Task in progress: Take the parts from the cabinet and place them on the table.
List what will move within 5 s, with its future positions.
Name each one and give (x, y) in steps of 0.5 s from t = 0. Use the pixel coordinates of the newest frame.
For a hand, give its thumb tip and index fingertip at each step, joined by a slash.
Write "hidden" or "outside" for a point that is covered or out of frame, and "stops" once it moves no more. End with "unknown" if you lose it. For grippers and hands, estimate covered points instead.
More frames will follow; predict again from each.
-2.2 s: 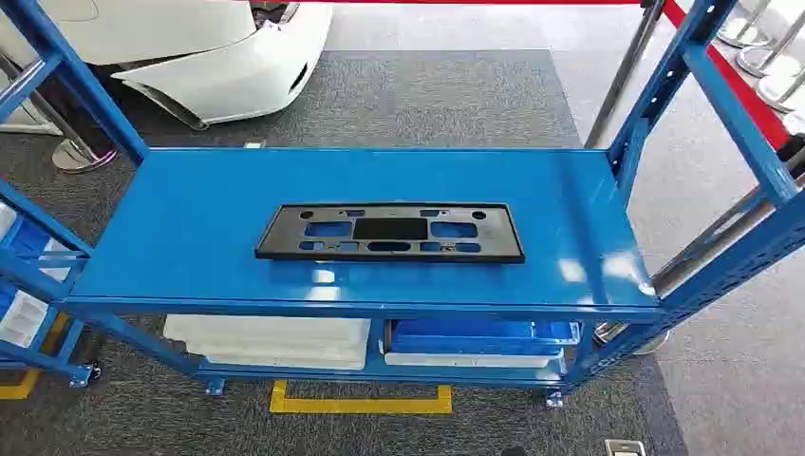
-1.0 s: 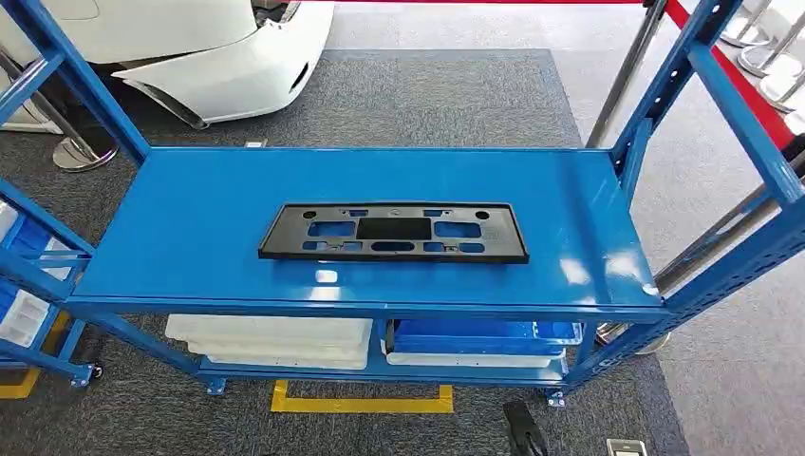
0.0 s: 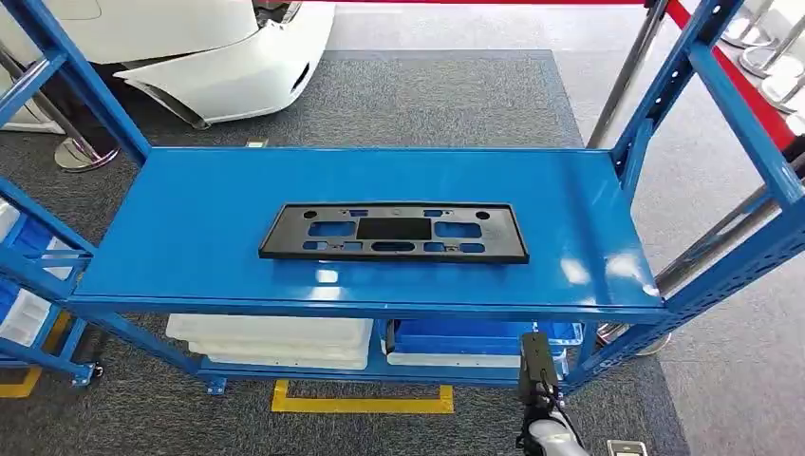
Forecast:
right robot hand: (525, 378)/(538, 353) (473, 372)/(482, 342) (416, 366)/(423, 336) (340, 366)/(356, 355) (340, 328)/(365, 310) (391, 267)/(423, 222) (438, 255)/(463, 201) (447, 256)/(465, 201) (439, 253)/(451, 202) (430, 250)/(435, 203) (427, 245)/(429, 208)

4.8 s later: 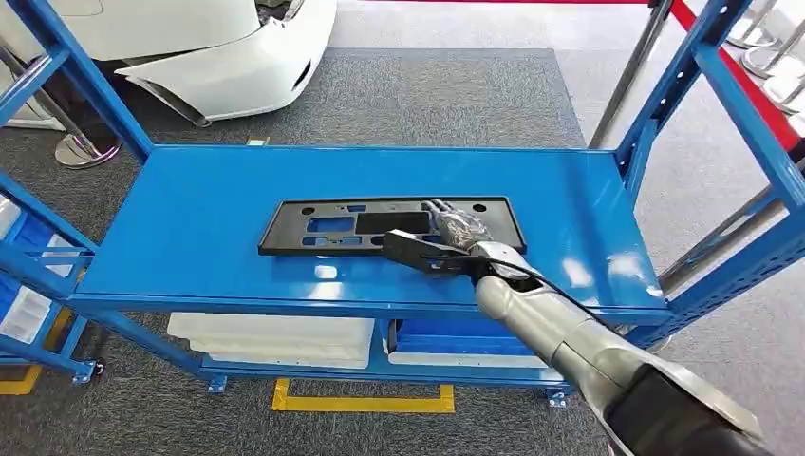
black license plate holder: (392, 225) (396, 224) (409, 203) (371, 178) (358, 179) (350, 178) (369, 171) (379, 168) (388, 166) (394, 165) (398, 166)
right robot hand: (425, 248)/(425, 204) (430, 239)/(434, 214) (440, 219)/(445, 189) (421, 199)/(416, 161) (413, 202)/(406, 169) (420, 202)/(410, 169) (438, 200)/(430, 168) (448, 201)/(441, 168) (457, 201)/(450, 168) (462, 202)/(455, 168) (466, 204)/(457, 170)

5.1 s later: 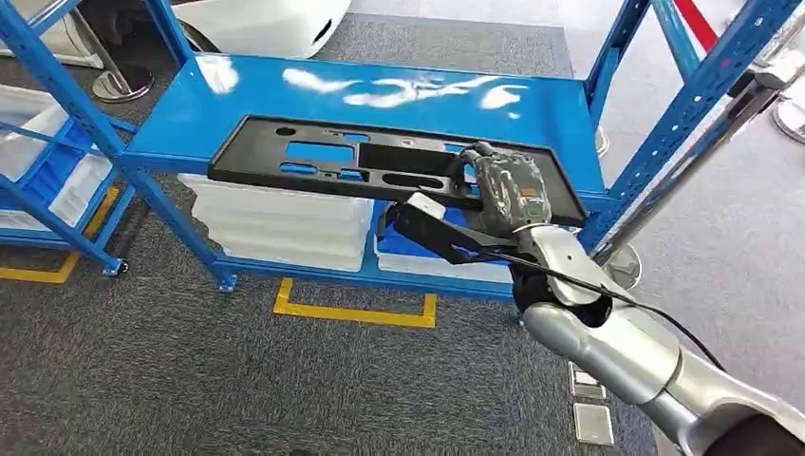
right robot hand: (467, 204)/(458, 170) (462, 203)/(454, 169) (458, 203)/(450, 169) (455, 202)/(447, 169) (469, 205)/(463, 171) (476, 204)/(470, 170) (480, 202)/(474, 168) (464, 196)/(457, 164) (467, 195)/(459, 162) (463, 195)/(455, 162) (473, 201)/(463, 168)
human hand on the left: outside outside outside outside outside outside outside outside outside (786, 45)/(770, 64) (752, 34)/(736, 51)

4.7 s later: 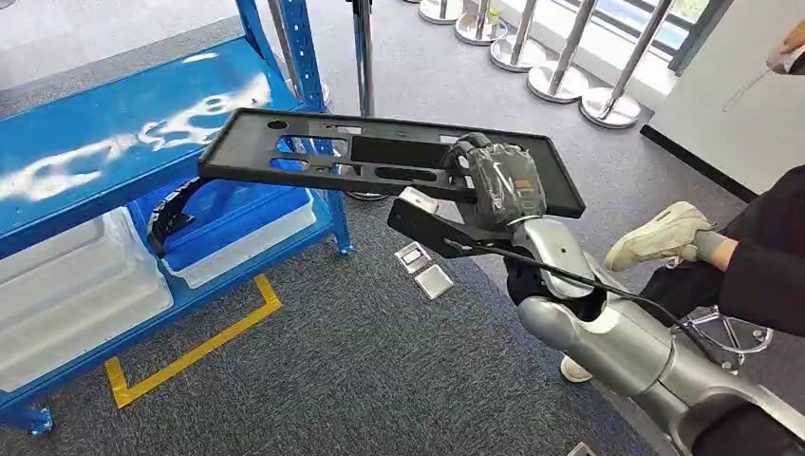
black license plate holder: (392, 159) (421, 166) (448, 172) (464, 171) (460, 171) (451, 169) (438, 163) (445, 163) (453, 164) (475, 174) (454, 166)
right robot hand: (458, 195)/(449, 163) (483, 205)/(473, 172) (507, 213)/(496, 179) (522, 215)/(511, 181) (518, 214)/(508, 178) (511, 210)/(501, 174) (499, 204)/(488, 169) (506, 205)/(494, 169) (512, 205)/(501, 170) (535, 220)/(523, 183) (517, 208)/(506, 170)
human hand on the left: (786, 45)/(770, 64) (729, 26)/(713, 42) (682, 11)/(667, 24) (668, 10)/(653, 23) (618, 5)/(605, 16) (565, 2)/(554, 10) (509, 1)/(498, 5) (474, 1)/(463, 3) (439, 0)/(428, 1) (444, 0)/(433, 1) (372, 0)/(361, 3)
human hand on the right: outside outside outside outside outside (759, 231)/(772, 236) (711, 198)/(722, 202) (678, 181)/(689, 185) (645, 165)/(655, 168) (646, 165)/(657, 168) (586, 140)/(596, 142)

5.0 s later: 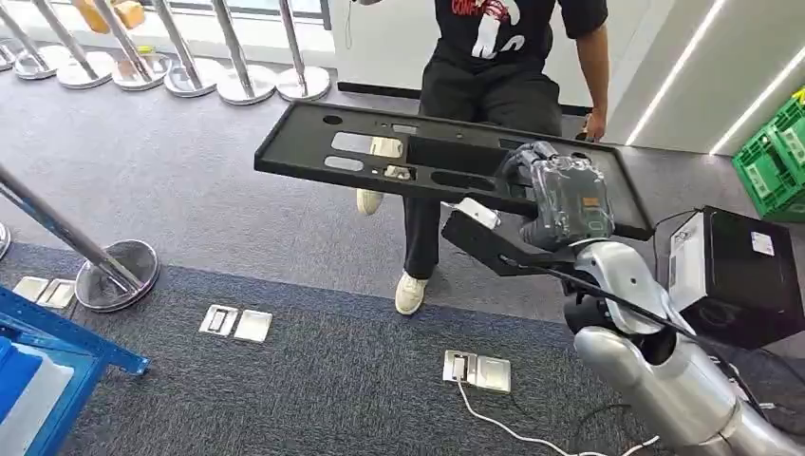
black license plate holder: (454, 166) (454, 154) (452, 144) (463, 150) (463, 155) (477, 163) (465, 155) (473, 152) (467, 150) (456, 148) (456, 148)
right robot hand: (517, 208)/(506, 170) (518, 200)/(506, 161) (517, 192)/(504, 154) (525, 197)/(513, 158) (524, 201)/(513, 162) (536, 209)/(525, 170) (524, 201)/(513, 163) (531, 199)/(520, 161) (526, 196)/(515, 158) (517, 194)/(507, 155) (516, 193)/(506, 154)
human hand on the left: (372, 0)/(361, 3) (343, 0)/(332, 2) (314, 0)/(303, 1) (287, 0)/(275, 2) (225, 0)/(208, 3) (184, 0)/(161, 5) (103, 9)/(82, 24) (63, 14)/(44, 34) outside outside outside
human hand on the right: (586, 140)/(596, 142) (564, 127)/(574, 130) (540, 115)/(550, 119) (520, 114)/(530, 118) (483, 111)/(494, 115) (453, 110)/(463, 113) (406, 102)/(417, 105) (383, 93)/(394, 97) (341, 88)/(352, 91) (296, 100)/(307, 100) (264, 121)/(274, 119)

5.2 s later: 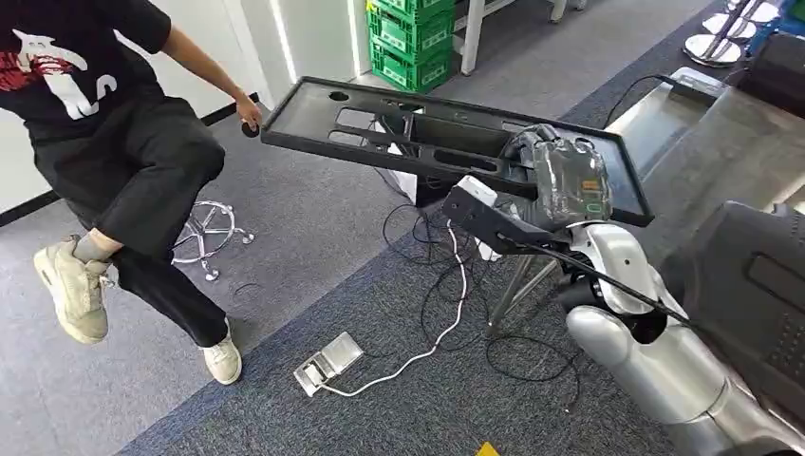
black license plate holder: (455, 147) (462, 145) (466, 144) (464, 144) (457, 140) (456, 140) (462, 139) (452, 135) (456, 136) (471, 140) (465, 140)
human hand on the right: (252, 130)/(262, 126) (223, 138)/(233, 134) (195, 146)/(205, 143) (166, 157)/(176, 155) (127, 176)/(137, 173) (95, 193)/(104, 188) (60, 216)/(70, 212) (24, 236)/(34, 231) outside outside outside

